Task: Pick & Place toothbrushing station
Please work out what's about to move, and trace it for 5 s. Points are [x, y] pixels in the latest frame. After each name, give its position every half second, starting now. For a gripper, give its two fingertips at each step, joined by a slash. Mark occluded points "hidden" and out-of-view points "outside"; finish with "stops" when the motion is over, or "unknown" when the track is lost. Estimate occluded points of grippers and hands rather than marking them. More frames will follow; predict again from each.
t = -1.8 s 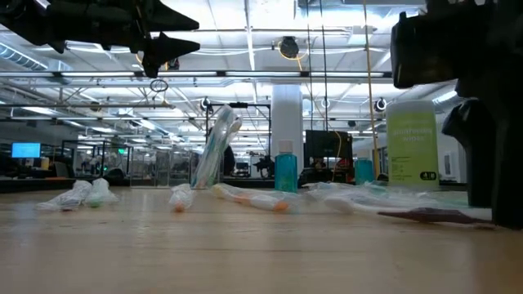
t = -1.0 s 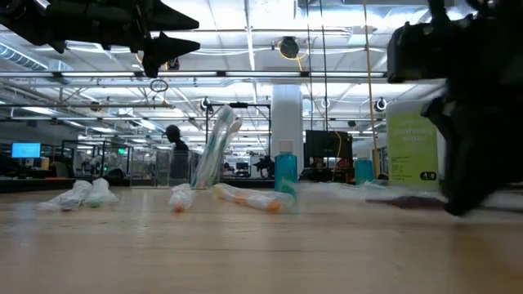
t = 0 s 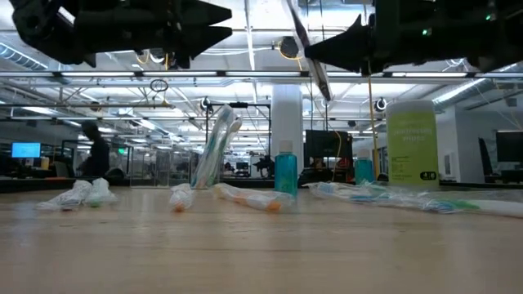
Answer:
wrapped maroon toothbrush: [308, 46] [298, 54] [301, 58] [300, 57] [268, 54] [244, 66] [233, 101] [221, 137] [217, 147] stops
robot's left gripper: [234, 29]/[233, 13] [273, 9]/outside [287, 11]/outside [286, 4]/outside [281, 2]/[282, 1] [232, 24]/[232, 23] [233, 72]/[234, 72] [235, 98]/[235, 98] [236, 118]/[237, 118] [235, 119]/[237, 118] [235, 120]/[244, 116]
robot's right gripper: [306, 51]/[306, 51] [299, 63]/[299, 63] [299, 66]/[299, 67] [299, 66]/[299, 67] [298, 66]/[300, 69] [309, 65]/[312, 73] [317, 66]/[320, 73] stops

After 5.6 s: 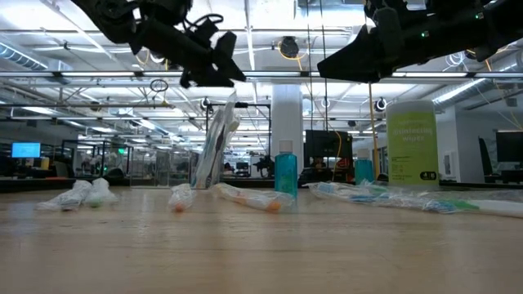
robot's left gripper: [233, 83]/[244, 78] [232, 103]/[243, 98] [228, 114]/[240, 110] [241, 72]/[251, 65] [189, 87]/[203, 89] [196, 108]/[210, 109] [211, 109]/[223, 107] [207, 69]/[217, 64] [201, 35]/[208, 24] [197, 24]/[201, 11] [198, 30]/[202, 19]
robot's right gripper: [318, 67]/[320, 73] [318, 67]/[320, 74] [318, 66]/[320, 74] [318, 67]/[321, 75] [318, 70]/[321, 77] [318, 66]/[321, 75] [318, 66]/[321, 75] [333, 74]/[334, 81] [346, 88]/[346, 93] [361, 143]/[363, 147] [366, 193]/[372, 191]

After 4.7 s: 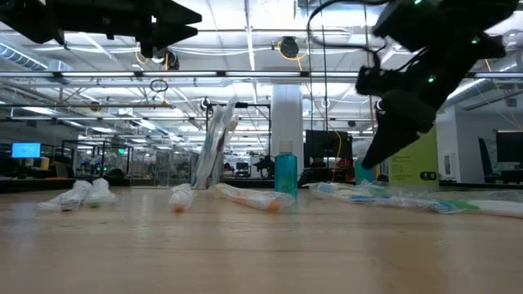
wrapped orange toothbrush: [361, 192] [363, 192] [362, 173] [349, 129] [321, 60] [316, 47] [316, 48] [308, 47] [240, 54] [172, 71] [150, 97]
robot's left gripper: [198, 30]/[202, 18] [199, 39]/[202, 29] [202, 37]/[204, 24] [208, 33]/[211, 19] [242, 29]/[247, 14] [283, 10]/outside [288, 11]/outside [290, 5]/[290, 4] [233, 10]/[233, 9] [168, 16]/[168, 16] [143, 68]/[143, 68]
robot's right gripper: [363, 166]/[366, 165] [369, 201]/[377, 198] [372, 201]/[373, 200] [350, 133]/[351, 133] [320, 57]/[320, 58] [318, 56]/[319, 57] [318, 55]/[319, 55] [318, 58]/[319, 59] [330, 54]/[334, 59] [348, 55]/[350, 60] [349, 59]/[351, 63]

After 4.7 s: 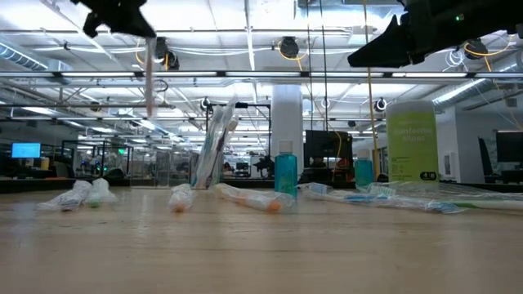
wrapped orange toothbrush: [150, 78] [150, 110] [151, 142] [151, 150] [149, 151] stops
robot's left gripper: [154, 37]/[154, 37] [149, 79]/[149, 79] [152, 109]/[152, 109] [149, 119]/[152, 116] [150, 113]/[161, 105] [159, 86]/[170, 75] [183, 43]/[189, 29] [200, 31]/[205, 18] [201, 36]/[207, 24] stops
robot's right gripper: [349, 58]/[351, 62] [349, 59]/[351, 63] [349, 58]/[351, 63] [349, 58]/[351, 63] [349, 59]/[351, 63] [354, 74]/[355, 77] [370, 150]/[364, 153] [384, 198]/[379, 197] [401, 173]/[396, 179] outside/[508, 192] outside

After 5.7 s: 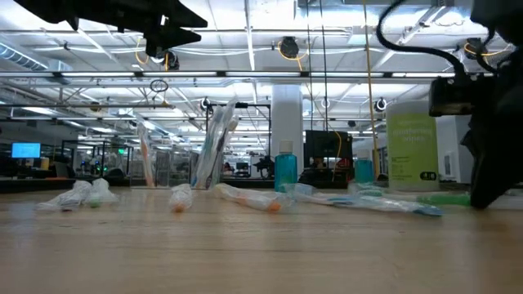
wrapped green toothbrush: [447, 198] [392, 108] [353, 60] [349, 54] [349, 54] [348, 54] [348, 54] [337, 51] [280, 50] [191, 67] [153, 108]
robot's left gripper: [201, 37]/[207, 24] [221, 39]/[224, 25] [259, 32]/[258, 16] outside outside [317, 5]/outside outside outside outside [184, 18]/[184, 18] [145, 69]/[145, 69]
robot's right gripper: [482, 218]/[481, 218] [390, 102]/[390, 103] [353, 48]/[352, 50] [348, 60]/[347, 61] [348, 60]/[347, 61] [348, 59]/[347, 60] [348, 59]/[347, 60] [349, 57]/[346, 64] [364, 43]/[355, 62] [373, 50]/[364, 68] [373, 49]/[364, 67]

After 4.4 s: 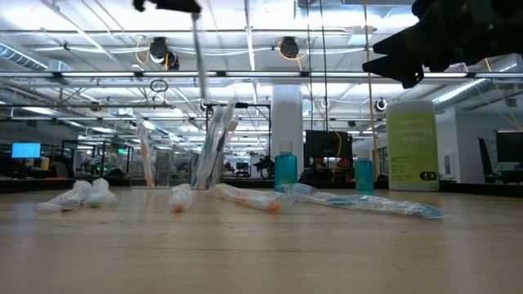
wrapped green toothbrush: [200, 59] [153, 101] [156, 133] [157, 149] [153, 152] stops
robot's left gripper: [198, 11]/[198, 11] [150, 61]/[150, 61] [152, 94]/[152, 94] [162, 117]/[162, 117] [150, 121]/[153, 120] [145, 121]/[157, 119] [152, 96]/[167, 90] [190, 3]/outside outside outside outside
robot's right gripper: [373, 47]/[363, 66] [373, 49]/[364, 67] [373, 48]/[364, 67] [373, 48]/[364, 67] [373, 49]/[364, 68] [373, 48]/[364, 68] [373, 49]/[364, 68] [371, 48]/[364, 73] [362, 62]/[349, 81] [361, 180]/[362, 174] [378, 225]/[380, 210]

